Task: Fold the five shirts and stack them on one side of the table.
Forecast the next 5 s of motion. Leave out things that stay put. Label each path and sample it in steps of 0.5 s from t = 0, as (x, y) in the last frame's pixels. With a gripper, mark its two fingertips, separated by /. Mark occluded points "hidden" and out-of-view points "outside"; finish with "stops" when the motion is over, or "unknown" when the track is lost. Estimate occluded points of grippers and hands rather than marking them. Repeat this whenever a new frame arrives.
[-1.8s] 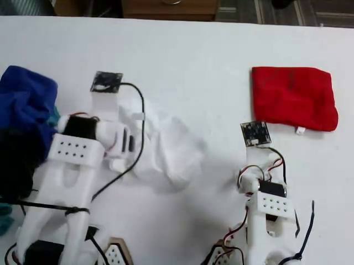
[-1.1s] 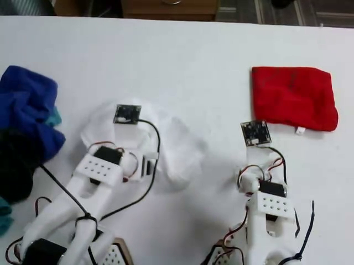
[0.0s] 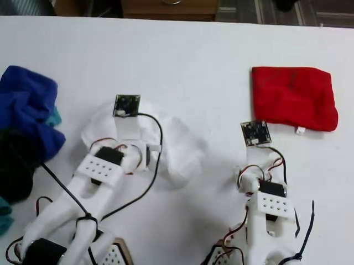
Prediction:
white shirt with cartoon print: (144, 144) (144, 144) (143, 144) (143, 144) (141, 143) (139, 145) (118, 149) (98, 159) (81, 170) (73, 173) (80, 167)
left gripper: (138, 139)/(147, 140) (138, 149)/(147, 153) (137, 158)/(147, 162) (135, 153)/(141, 155) (132, 148)/(136, 150) (129, 146)/(132, 148) (106, 142)/(108, 145) (73, 151)/(76, 154) (39, 166)/(42, 169) (32, 170)/(35, 173) (33, 168)/(36, 171)
right gripper: (243, 162)/(247, 161) (243, 162)/(247, 161) (243, 162)/(247, 161) (243, 162)/(247, 161) (243, 162)/(247, 161) (243, 162)/(247, 161) (240, 134)/(245, 132) (181, 121)/(190, 115) (103, 117)/(116, 106) (72, 137)/(80, 128) (89, 124)/(94, 119)

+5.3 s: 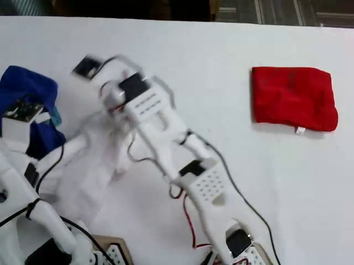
white shirt with cartoon print: (86, 163) (136, 121) (157, 154) (163, 167) (160, 169) (160, 169) (162, 163) (161, 150) (164, 160) (167, 171) (170, 177)
left gripper: (34, 167)/(38, 169) (65, 115)/(68, 118) (86, 126)/(89, 129) (94, 139)/(97, 142) (94, 143)/(97, 146) (93, 143)/(97, 146) (91, 139)/(95, 142) (85, 117)/(89, 120) (88, 125)/(91, 128) (90, 134)/(93, 136) (91, 137)/(94, 140)
right gripper: (102, 114)/(105, 111) (180, 80)/(184, 78) (220, 132)/(224, 130) (229, 171)/(240, 158) (192, 144)/(206, 132) (185, 150)/(196, 145) (205, 134)/(210, 131) (223, 115)/(227, 113) (232, 142)/(236, 140) (241, 169)/(245, 166) (246, 174)/(254, 162)

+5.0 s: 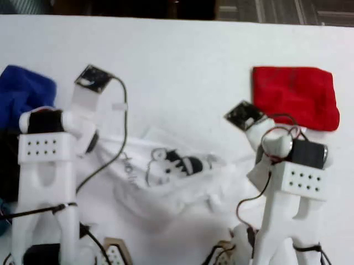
white shirt with cartoon print: (170, 177) (168, 176) (168, 176) (168, 176) (167, 167) (164, 133) (169, 147) (175, 154) (177, 159) stops
left gripper: (91, 137)/(94, 140) (91, 137)/(94, 140) (91, 137)/(94, 140) (91, 137)/(95, 140) (89, 129)/(92, 132) (84, 100)/(87, 103) (103, 130)/(106, 133) (111, 161)/(114, 164) (111, 176)/(114, 179) (109, 177)/(112, 180) (105, 179)/(108, 181)
right gripper: (246, 174)/(254, 162) (214, 152)/(228, 140) (186, 149)/(199, 140) (179, 158)/(191, 153) (191, 144)/(195, 142) (223, 94)/(226, 92) (226, 120)/(230, 118) (226, 169)/(230, 166) (229, 172)/(238, 167) (225, 146)/(240, 136) (214, 128)/(229, 122)

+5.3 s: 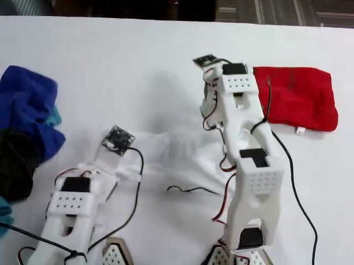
white shirt with cartoon print: (176, 159) (176, 159) (176, 159) (177, 156) (178, 151) (175, 141) (180, 126) (183, 122) (187, 134) (192, 158) (194, 180)
left gripper: (103, 179)/(106, 182) (103, 179)/(106, 182) (103, 179)/(106, 182) (103, 178)/(106, 181) (99, 166)/(103, 169) (82, 118)/(85, 121) (82, 91)/(86, 93) (81, 87)/(85, 89) (68, 106)/(72, 109) (62, 128)/(66, 131) (62, 145)/(66, 147)
right gripper: (207, 118)/(223, 113) (205, 128)/(218, 124) (206, 133)/(213, 131) (208, 118)/(212, 116) (216, 101)/(220, 99) (243, 93)/(248, 91) (273, 63)/(280, 62) (309, 53)/(319, 56) (323, 85)/(337, 89) (330, 137)/(344, 138) (334, 181)/(347, 177)

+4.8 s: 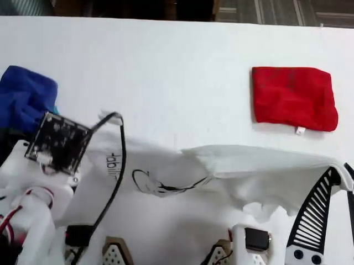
white shirt with cartoon print: (194, 176) (194, 186) (194, 187) (185, 145) (178, 118) (172, 107) (170, 112) (170, 120) (171, 123) (172, 127) (175, 138)
left gripper: (64, 139)/(68, 142) (58, 153)/(62, 156) (63, 152)/(66, 154) (77, 108)/(81, 111) (88, 68)/(92, 71) (96, 45)/(99, 47) (103, 55)/(106, 57) (108, 70)/(111, 73) (106, 74)/(109, 76) (106, 83)/(109, 86) (110, 117)/(113, 120)
right gripper: (334, 167)/(346, 164) (334, 202)/(349, 196) (326, 196)/(340, 192) (295, 77)/(308, 77) (264, 22)/(273, 22) (247, 18)/(253, 17) (238, 37)/(243, 36) (235, 57)/(239, 56) (245, 61)/(249, 60) (254, 74)/(258, 73) (251, 108)/(255, 107)

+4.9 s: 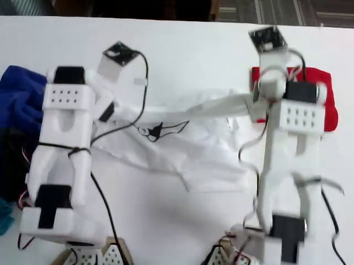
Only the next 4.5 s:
white shirt with cartoon print: (174, 137) (177, 141) (177, 141) (175, 141) (174, 140) (173, 140) (173, 142) (171, 142) stops
left gripper: (109, 112)/(112, 115) (113, 137)/(116, 140) (112, 139)/(116, 142) (93, 139)/(99, 146) (92, 128)/(97, 135) (93, 121)/(98, 129) (105, 147)/(110, 157) (101, 146)/(107, 154) (88, 139)/(94, 151) (98, 142)/(103, 162)
right gripper: (252, 99)/(257, 98) (244, 144)/(249, 142) stops

